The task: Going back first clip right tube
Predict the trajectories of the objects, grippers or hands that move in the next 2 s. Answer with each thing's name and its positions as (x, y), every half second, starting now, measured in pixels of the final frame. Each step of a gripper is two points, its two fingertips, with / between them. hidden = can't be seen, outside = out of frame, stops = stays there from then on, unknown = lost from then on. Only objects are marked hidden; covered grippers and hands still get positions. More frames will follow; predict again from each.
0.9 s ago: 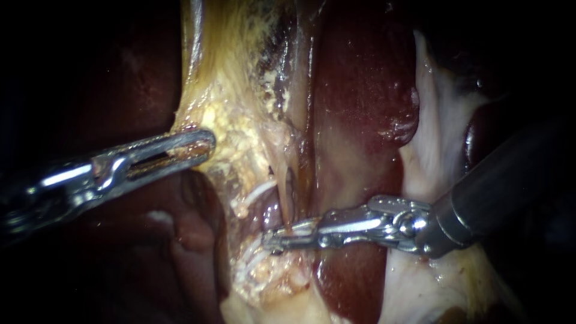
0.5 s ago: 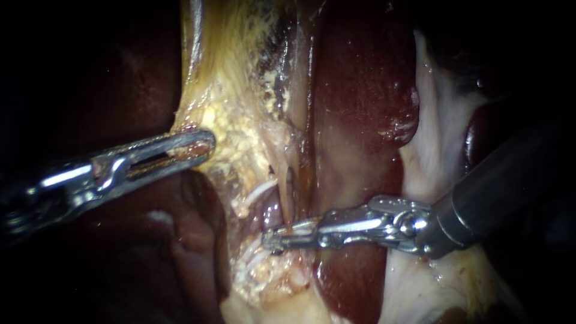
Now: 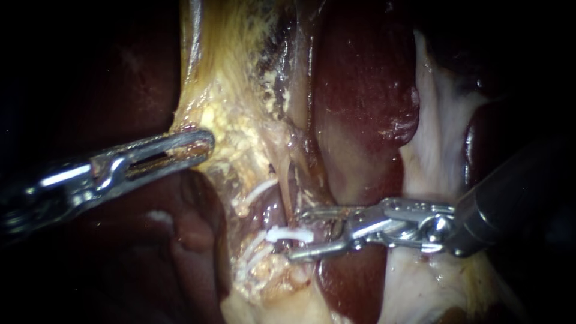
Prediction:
left gripper: (212, 137)/(209, 153) (210, 134)/(207, 150) (210, 131)/(206, 148) (220, 130)/(216, 146) (235, 131)/(231, 145)
right gripper: (298, 215)/(289, 257) (329, 182)/(327, 235) (343, 163)/(345, 223) (349, 156)/(351, 218) (354, 153)/(356, 215)

